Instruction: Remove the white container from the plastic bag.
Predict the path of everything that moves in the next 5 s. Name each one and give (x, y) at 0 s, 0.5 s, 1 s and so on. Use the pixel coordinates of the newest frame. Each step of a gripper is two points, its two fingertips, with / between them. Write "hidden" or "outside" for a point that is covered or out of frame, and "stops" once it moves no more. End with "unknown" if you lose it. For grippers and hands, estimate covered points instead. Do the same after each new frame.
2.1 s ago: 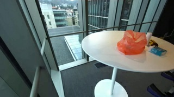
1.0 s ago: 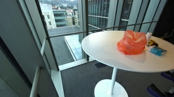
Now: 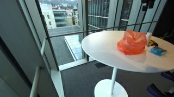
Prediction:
gripper: (151, 8)/(145, 11) (153, 18)/(146, 21) (152, 19)/(145, 23) (143, 26)/(136, 29) (139, 33)/(132, 35) (137, 37)/(130, 38) (136, 37)/(129, 39) (135, 37)/(128, 39) (135, 39)/(128, 41) stops

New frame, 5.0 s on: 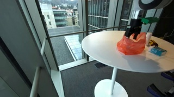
gripper: (134, 39)/(127, 41) (133, 38)/(126, 40) (134, 40)/(127, 42) (134, 43)/(128, 45) (132, 44)/(131, 44) (133, 42)/(130, 43) (135, 39)/(129, 41) (135, 39)/(128, 40) (133, 40)/(127, 41) (131, 40)/(128, 41) (131, 40)/(128, 41)

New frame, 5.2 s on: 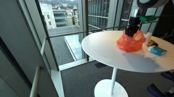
white container with yellow label: hidden (130, 36) (134, 29) (141, 26) (149, 27) (146, 32) (144, 35) (138, 38) (132, 41) (127, 45) (126, 49)
gripper: (131, 38)/(128, 39) (134, 32)/(131, 33) (138, 25)/(135, 26) (147, 20)/(144, 21) (156, 22)/(152, 23) (152, 27)/(150, 28) (150, 30)/(148, 31) (145, 31)/(143, 33) (137, 35)/(135, 36) (132, 41)/(130, 42) (131, 45)/(129, 46)

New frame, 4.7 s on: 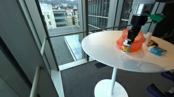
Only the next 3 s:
white container with yellow label: (126, 47) (126, 50) (124, 51) stops
gripper: (131, 42)/(129, 44) (131, 45)/(129, 47) (132, 43)/(127, 46) (135, 36)/(129, 40) (148, 27)/(141, 30) (167, 17)/(158, 19) outside/(165, 11)

